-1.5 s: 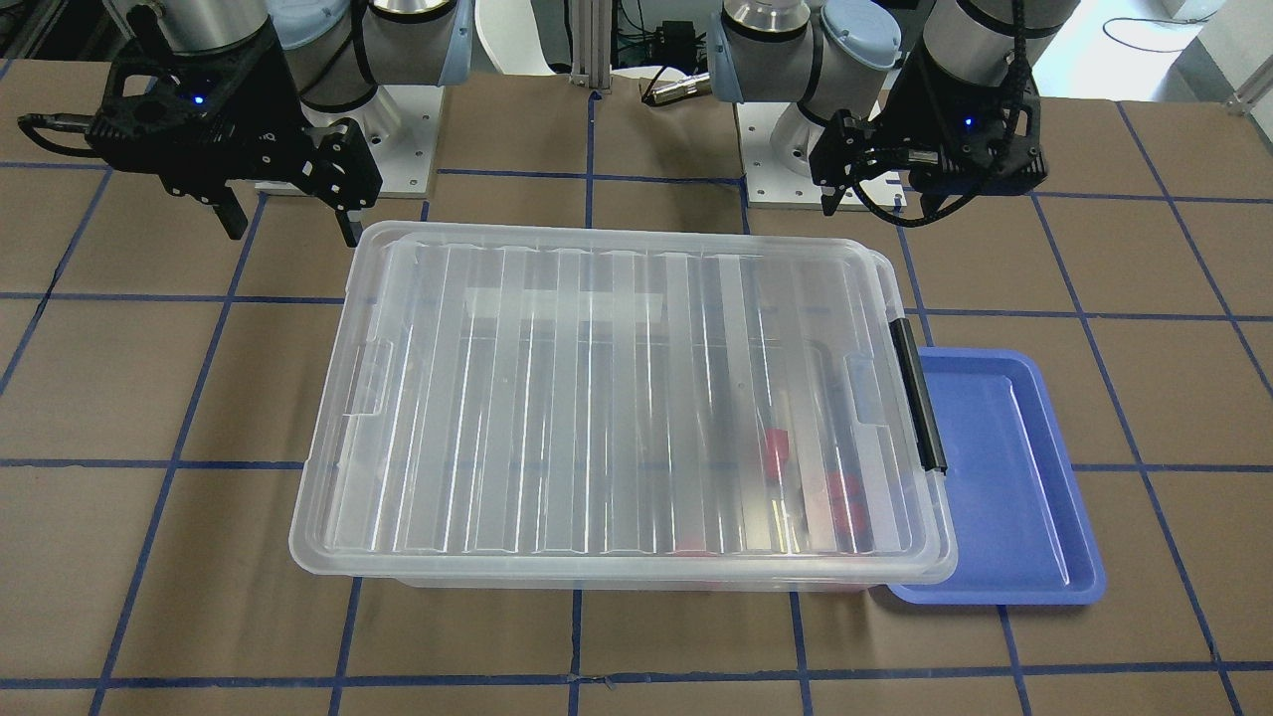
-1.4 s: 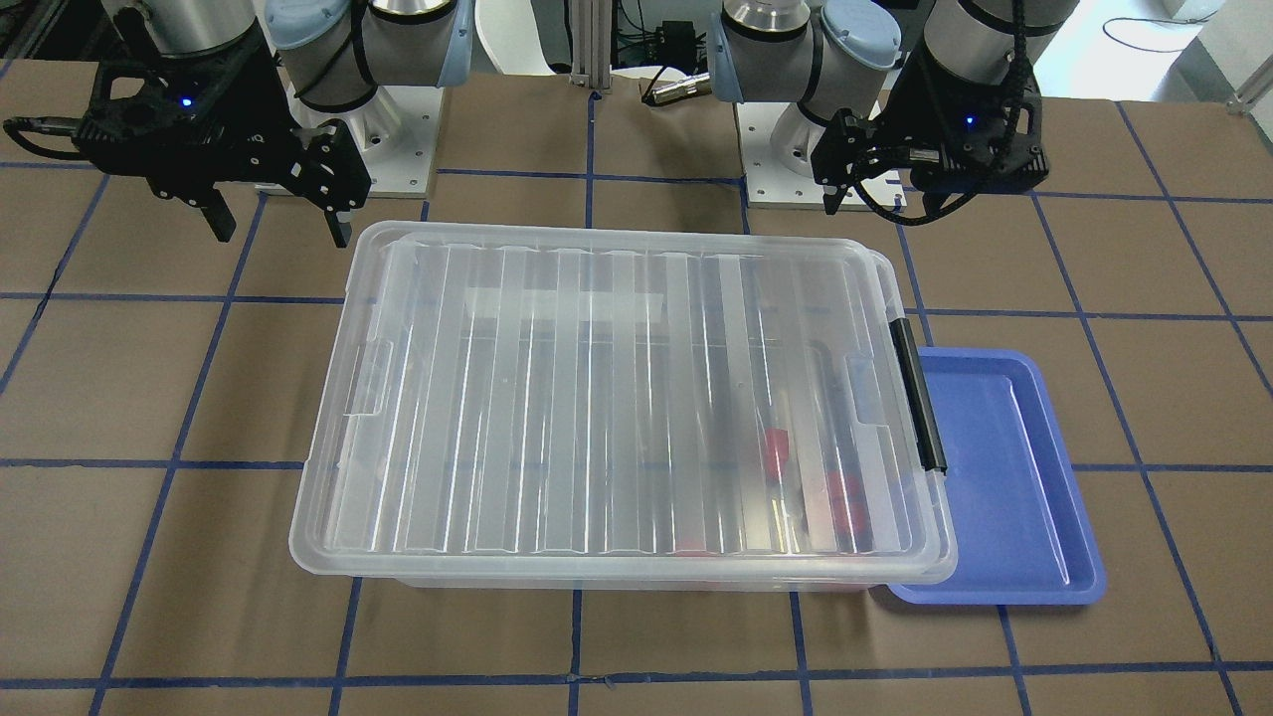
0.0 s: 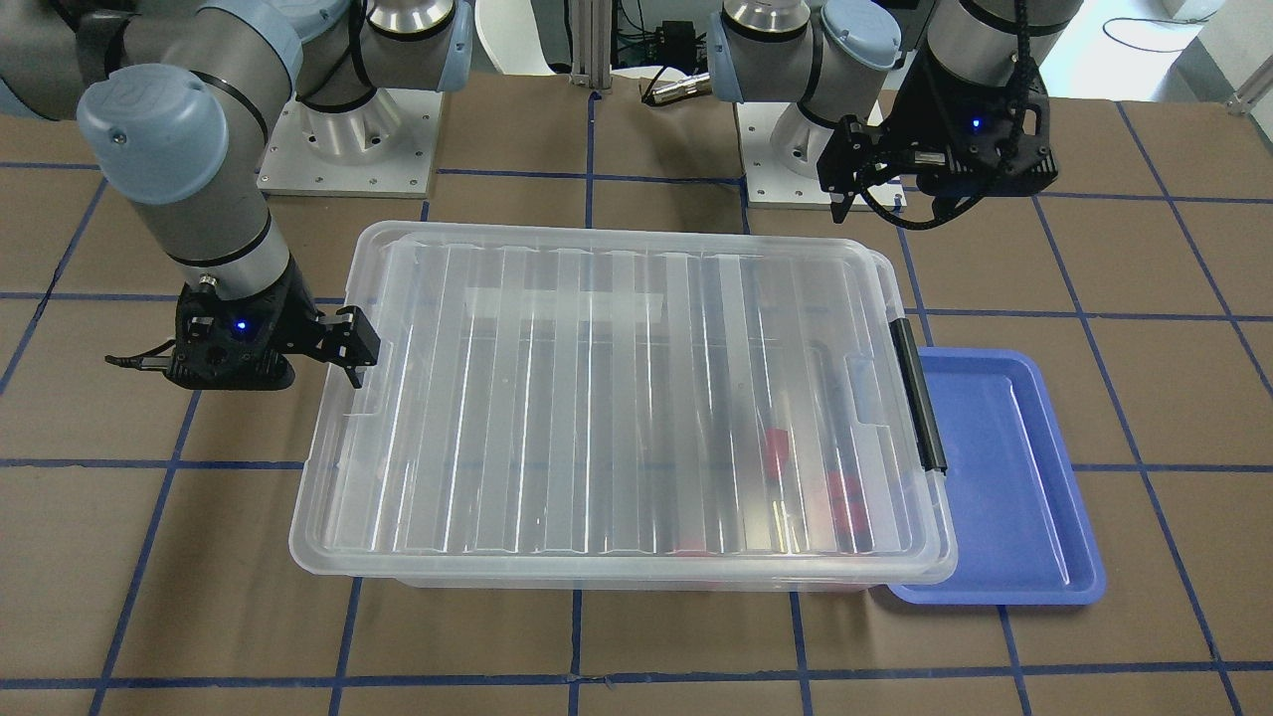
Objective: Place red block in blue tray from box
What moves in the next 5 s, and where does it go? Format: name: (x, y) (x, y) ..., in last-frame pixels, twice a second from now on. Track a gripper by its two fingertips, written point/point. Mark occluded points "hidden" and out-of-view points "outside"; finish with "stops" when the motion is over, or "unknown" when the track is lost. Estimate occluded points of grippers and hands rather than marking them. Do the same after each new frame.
clear plastic box lid: (623, 398) (589, 397) (555, 396) (516, 395) (465, 391) (422, 387) (379, 382) stops
robot's left gripper: (931, 216)/(839, 217) (932, 217)/(840, 217) (932, 217)/(840, 217) (932, 223)/(841, 223) (937, 237)/(845, 237) (923, 263)/(835, 265) (899, 325)/(817, 327) (878, 365)/(803, 365) (842, 383)/(782, 380) (826, 411)/(772, 407) (816, 431)/(764, 427)
robot's right gripper: (357, 381)/(268, 381) (351, 383)/(262, 386) (303, 388)/(213, 391) (248, 388)/(156, 392) (189, 382)/(94, 389) (139, 375)/(44, 382) (104, 367)/(8, 374) (98, 367)/(1, 373) (97, 365)/(0, 372) (93, 364)/outside (60, 344)/outside

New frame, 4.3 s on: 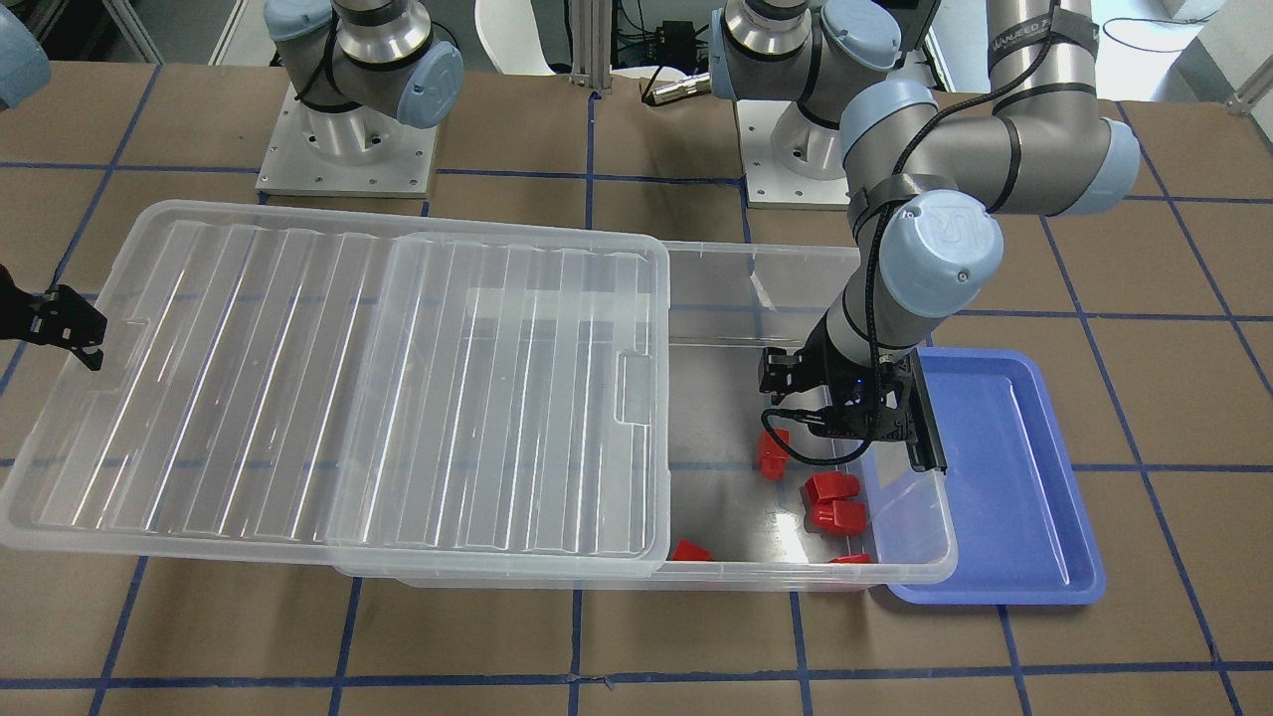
red block: (774, 452) (774, 452) (774, 452) (774, 454) (774, 455) (781, 457) (852, 446) (943, 432) (1006, 427) (998, 446) (989, 465)
robot's left gripper: (831, 399)/(776, 395) (821, 424)/(767, 420) (811, 435)/(760, 431) (805, 439)/(753, 435) (799, 446)/(751, 442) (789, 449)/(764, 447) (814, 440)/(785, 437) (902, 404)/(869, 402) (1030, 412)/(999, 413) (1023, 437)/(997, 437) (993, 459)/(969, 460)
robot's right gripper: (95, 364)/outside (83, 363)/outside (27, 291)/outside (22, 192)/outside (101, 189)/outside (243, 208)/(137, 199) (291, 216)/(188, 205) stops

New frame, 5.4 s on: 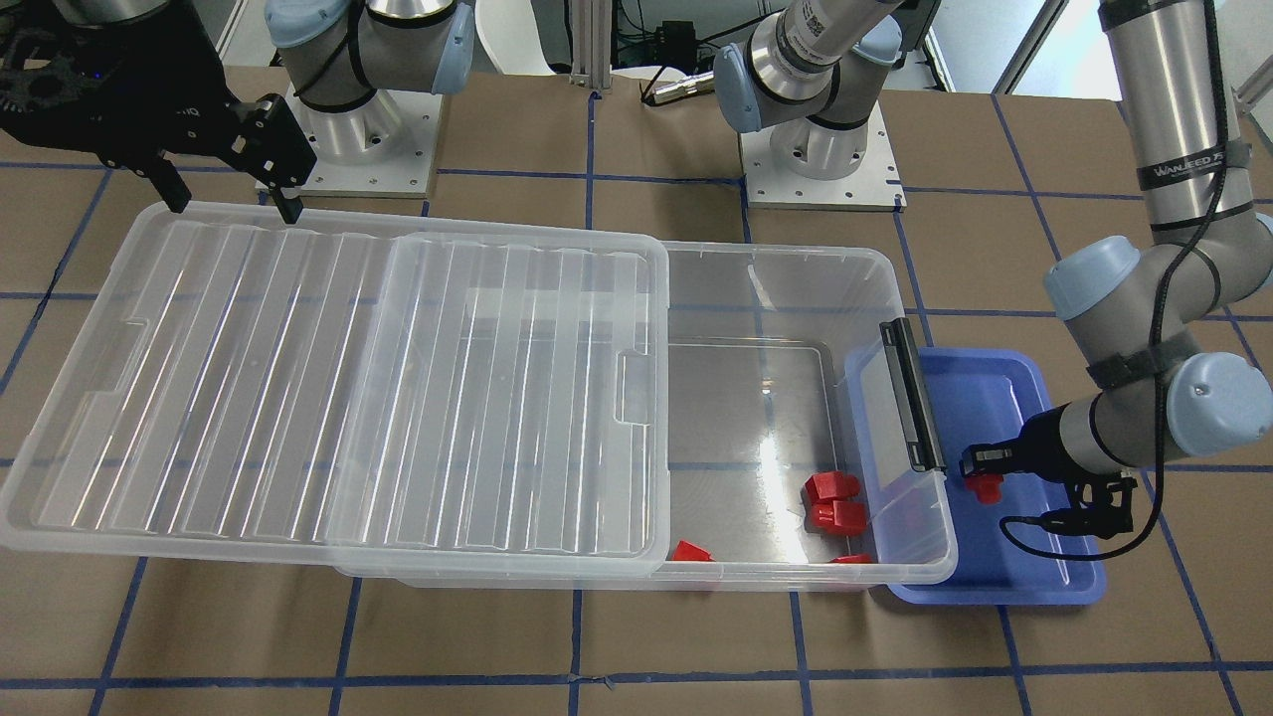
clear plastic box lid: (370, 380) (370, 380) (370, 380) (370, 380) (370, 380) (370, 380) (370, 380) (370, 380) (386, 383) (415, 388) (457, 392)
robot's left gripper: (985, 467)/(962, 468) (980, 468)/(957, 470) (1007, 462)/(951, 465) (1040, 457)/(971, 459) (1081, 388)/(1000, 389) (966, 307)/(872, 303) (885, 270)/(791, 262) (896, 258)/(803, 251) (922, 247)/(830, 243) (931, 234)/(839, 231) (933, 234)/(841, 232)
robot's right gripper: (292, 217)/(189, 206) (292, 217)/(189, 206) (292, 217)/(188, 206) (286, 218)/(182, 208) (161, 234)/(50, 226) (35, 245)/outside (54, 290)/outside (87, 305)/outside (101, 314)/(17, 312) (129, 324)/(46, 322) (171, 334)/(88, 330)

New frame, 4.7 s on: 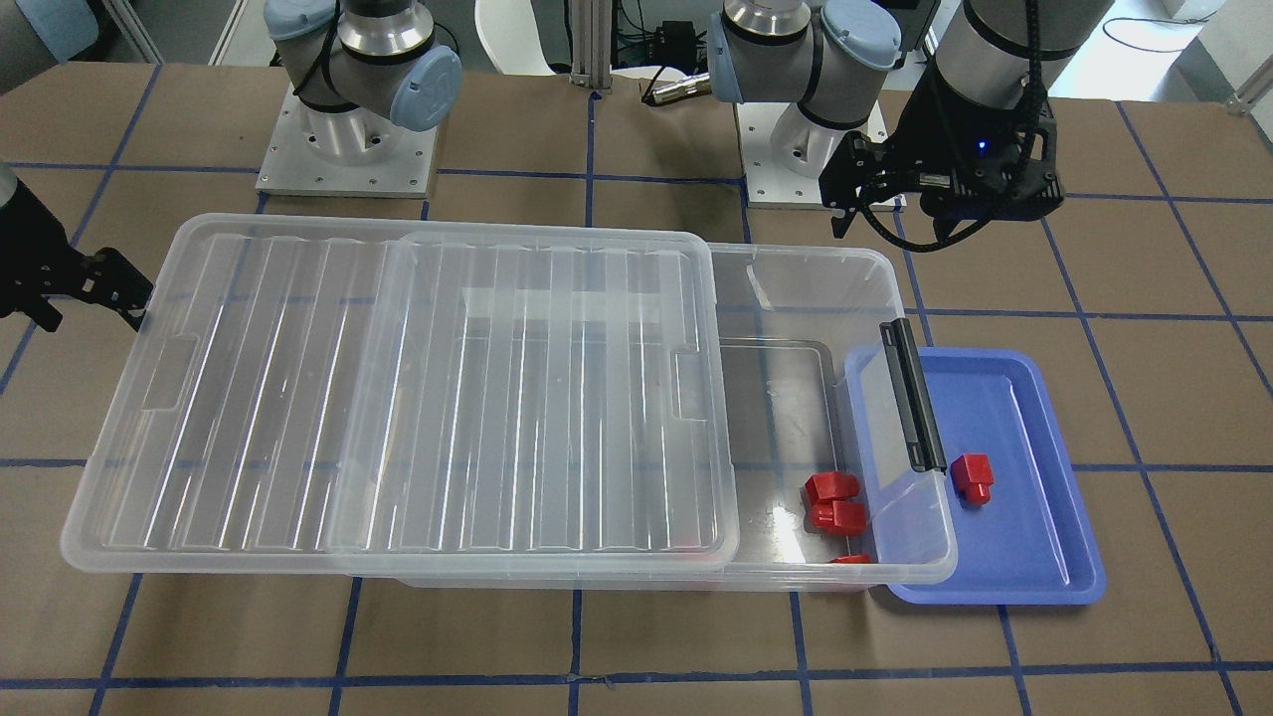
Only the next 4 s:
clear plastic box lid: (426, 390) (476, 393) (526, 395) (575, 397) (601, 398) (617, 398) stops
robot's right gripper: (143, 328)/(60, 326) (189, 337)/(107, 333) (238, 344)/(157, 338) (280, 352)/(198, 345) (325, 352)/(242, 349) (312, 354)/(223, 350) (278, 264)/(178, 259) (339, 188)/(238, 182) (376, 199)/(276, 193)

